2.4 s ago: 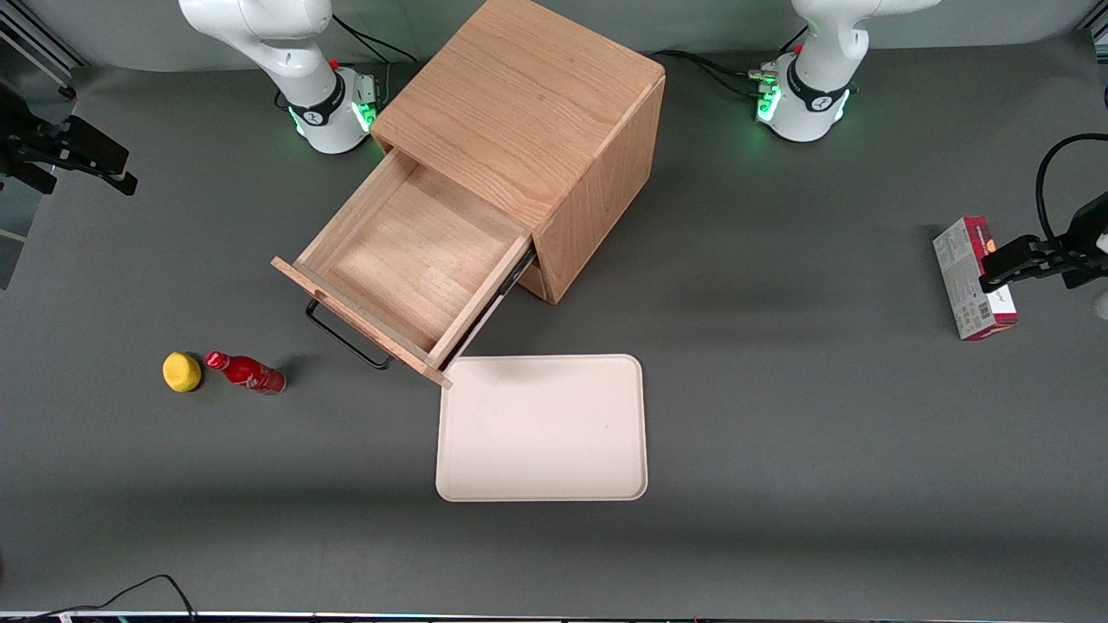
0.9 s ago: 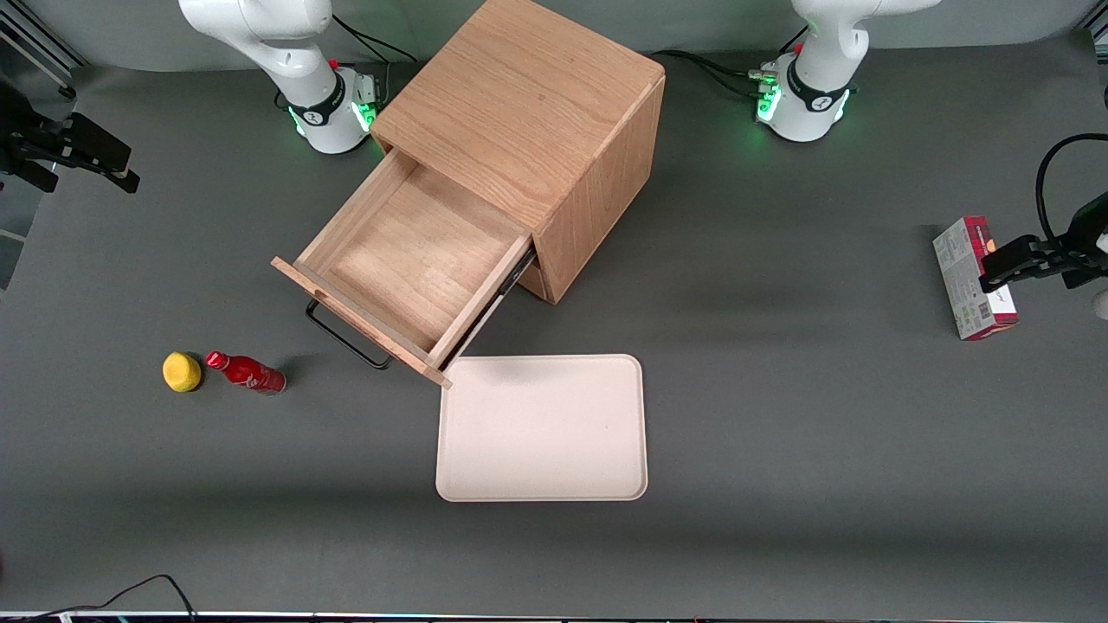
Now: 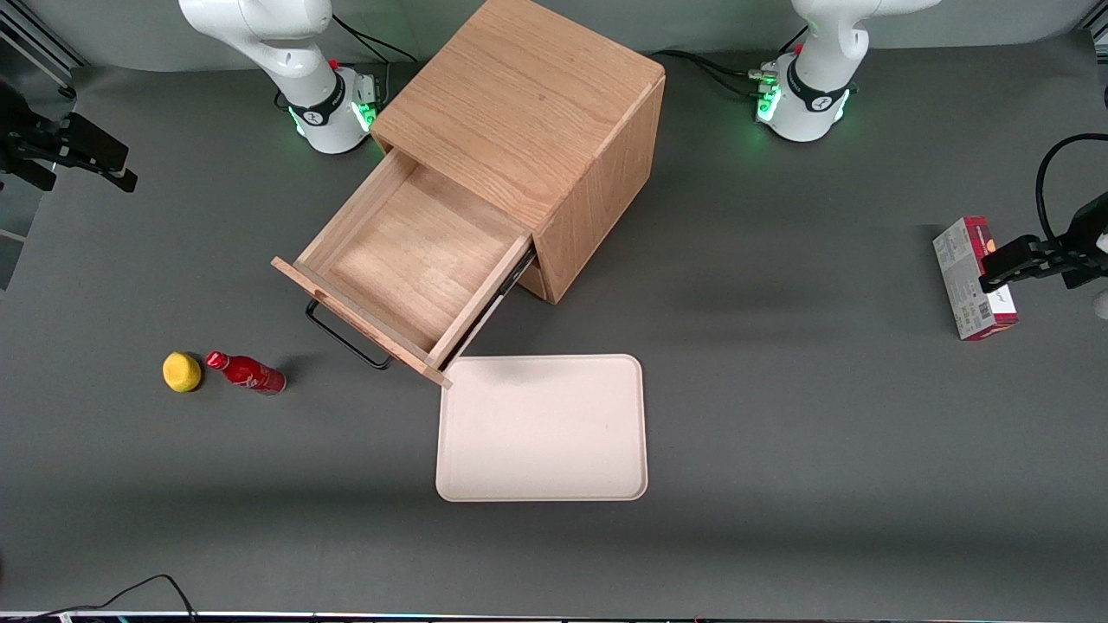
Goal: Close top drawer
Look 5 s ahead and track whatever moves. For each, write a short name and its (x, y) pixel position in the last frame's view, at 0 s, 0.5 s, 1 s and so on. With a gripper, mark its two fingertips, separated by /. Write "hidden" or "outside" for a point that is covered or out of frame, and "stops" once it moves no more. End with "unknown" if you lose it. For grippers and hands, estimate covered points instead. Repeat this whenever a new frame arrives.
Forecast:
gripper: (61, 186)/(134, 187) (81, 204)/(155, 200) (126, 267)/(202, 254) (146, 263)/(222, 234) (166, 275)/(223, 218) (184, 271)/(230, 211) (216, 329)/(251, 277) (262, 369)/(295, 322) (292, 383)/(325, 340) (311, 381)/(344, 342) (321, 372)/(354, 336)

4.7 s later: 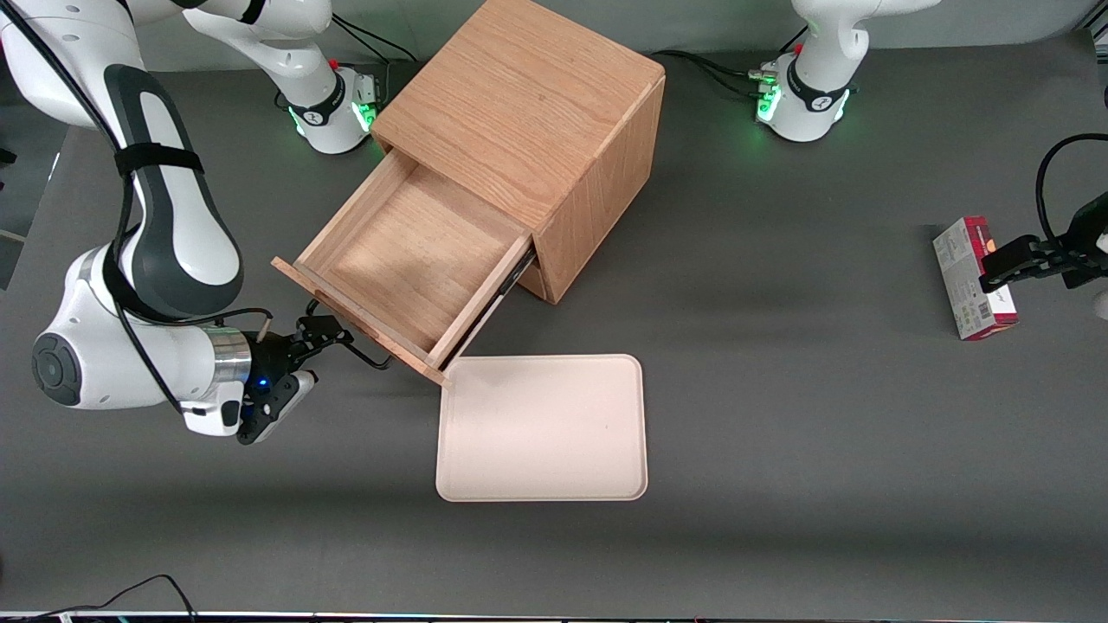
wooden top drawer: (414, 258) (414, 258) (414, 258) (421, 250) (429, 240) (438, 230) (451, 213) (469, 193) (490, 171) (502, 159) (507, 154)
gripper: (319, 377)/(351, 340) (323, 370)/(356, 335) (327, 370)/(359, 335) (331, 366)/(362, 332) (339, 353)/(371, 320) (355, 332)/(388, 300) (372, 315)/(406, 284) (392, 291)/(426, 261) (416, 268)/(453, 240) (430, 256)/(466, 227) (434, 250)/(471, 221)

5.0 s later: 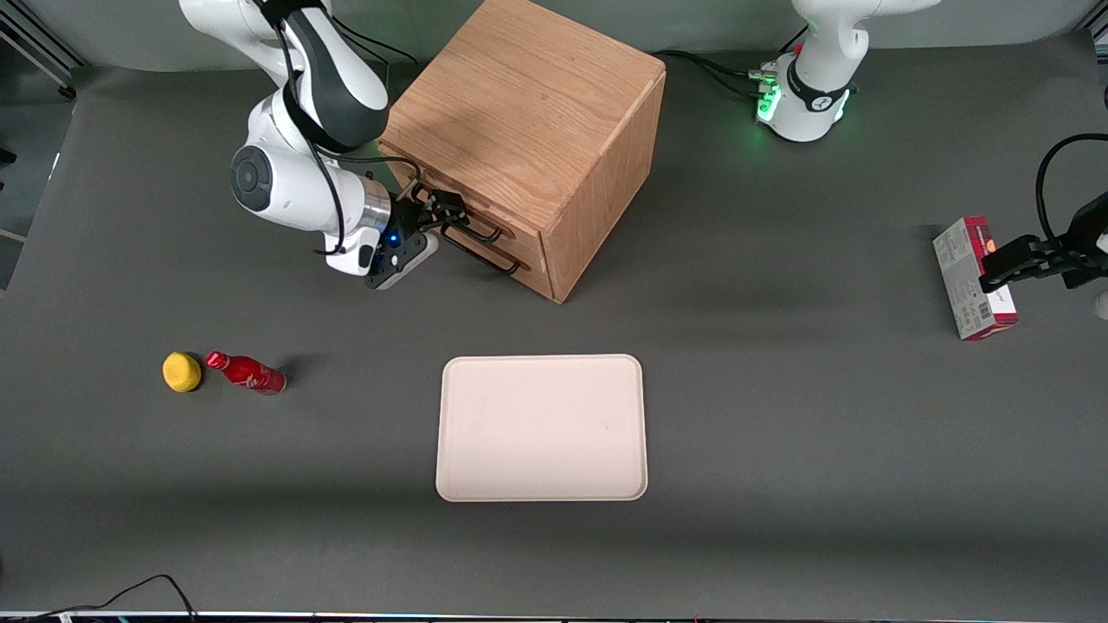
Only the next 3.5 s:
gripper: (434, 250)/(471, 221) (436, 248)/(473, 219) (437, 248)/(473, 219) (435, 251)/(472, 219) (433, 248)/(470, 212) (388, 236)/(430, 195) (205, 175)/(271, 145) (121, 150)/(191, 141)

